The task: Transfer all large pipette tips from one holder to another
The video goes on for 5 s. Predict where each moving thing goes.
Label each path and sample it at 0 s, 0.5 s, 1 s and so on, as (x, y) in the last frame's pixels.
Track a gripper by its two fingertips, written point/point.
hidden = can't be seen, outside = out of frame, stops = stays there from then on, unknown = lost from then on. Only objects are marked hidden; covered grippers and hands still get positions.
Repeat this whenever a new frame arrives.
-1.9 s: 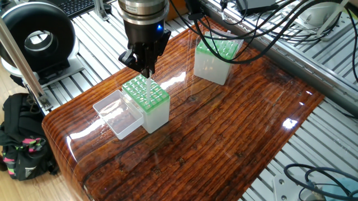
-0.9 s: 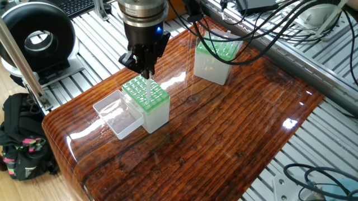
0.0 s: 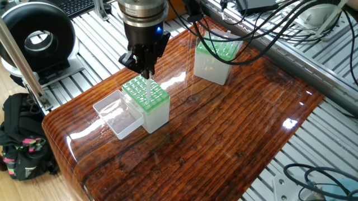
large translucent pipette tip: (149, 89) (148, 93) (148, 93) (148, 93) (148, 93) (148, 109) (148, 113) stops
gripper: (146, 76)/(147, 76) (145, 79)/(145, 79) (146, 80)/(146, 80) (145, 81)/(147, 79) (143, 82)/(147, 78) (142, 83)/(149, 77) (140, 84)/(149, 76) (140, 79)/(148, 72) (154, 58)/(160, 50) (171, 46)/(172, 39) (177, 47)/(174, 38)

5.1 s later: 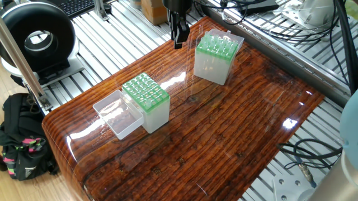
gripper: (192, 36)/(184, 28) (200, 36)/(190, 29) (203, 37)/(193, 30) (208, 37)/(197, 31) (208, 42)/(197, 36) (210, 44)/(198, 40) (211, 46)/(199, 42) (209, 47)/(197, 43) stops

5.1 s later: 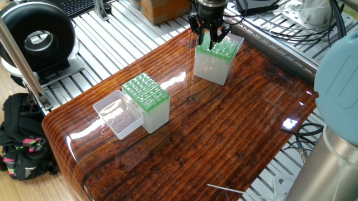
large translucent pipette tip: (204, 55) (204, 55) (204, 55) (204, 55) (204, 54) (205, 53) (205, 43) (206, 32) (206, 32) (206, 30) (202, 23)
gripper: (210, 49)/(199, 45) (207, 48)/(201, 46) (205, 47)/(204, 47) (205, 45)/(205, 45) (207, 41)/(206, 41) (206, 35)/(206, 35) (205, 26)/(205, 26) (206, 19)/(206, 19) (205, 15)/(205, 14) (204, 11)/(204, 11) (202, 7)/(202, 6)

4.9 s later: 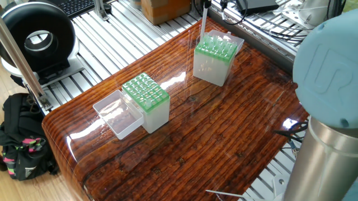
large translucent pipette tip: (204, 23) (197, 23) (196, 23) (196, 23) (196, 23) (171, 39) (175, 38) (175, 38) (175, 38) (134, 64) (134, 64)
gripper: (203, 8)/(203, 7) (195, 7)/(195, 7) (180, 12)/(180, 12) (170, 23)/(171, 23) (177, 24)/(177, 24) (170, 23)/(170, 23) (144, 29)/(145, 29) (134, 44)/(134, 44) (133, 52)/(133, 52) (136, 58)/(136, 58) (138, 62)/(138, 62)

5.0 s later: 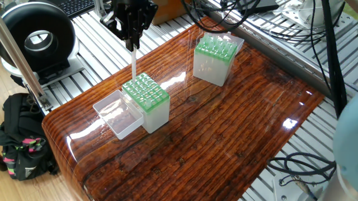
large translucent pipette tip: (134, 64) (140, 75) (140, 75) (140, 75) (140, 76) (141, 77) (141, 77) (139, 77) (139, 77) (139, 77) (140, 88)
gripper: (135, 56)/(136, 56) (137, 61)/(138, 61) (139, 63)/(139, 63) (139, 63)/(139, 62) (139, 64)/(140, 64) (140, 65)/(140, 65) (138, 63)/(139, 63) (136, 64)/(138, 64) (132, 67)/(140, 63) (130, 68)/(141, 62) (135, 61)/(142, 57)

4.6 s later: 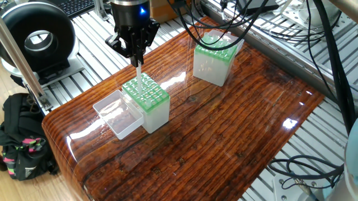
large translucent pipette tip: (139, 77) (140, 91) (141, 105) stops
gripper: (131, 68)/(141, 62) (131, 67)/(140, 62) (144, 54)/(150, 49) (166, 43)/(169, 38) (181, 38)/(183, 32) (188, 38)/(191, 32) (194, 37)/(196, 31) (198, 39)/(201, 34) (197, 41)/(199, 35) (199, 44)/(201, 38) (199, 45)/(201, 39)

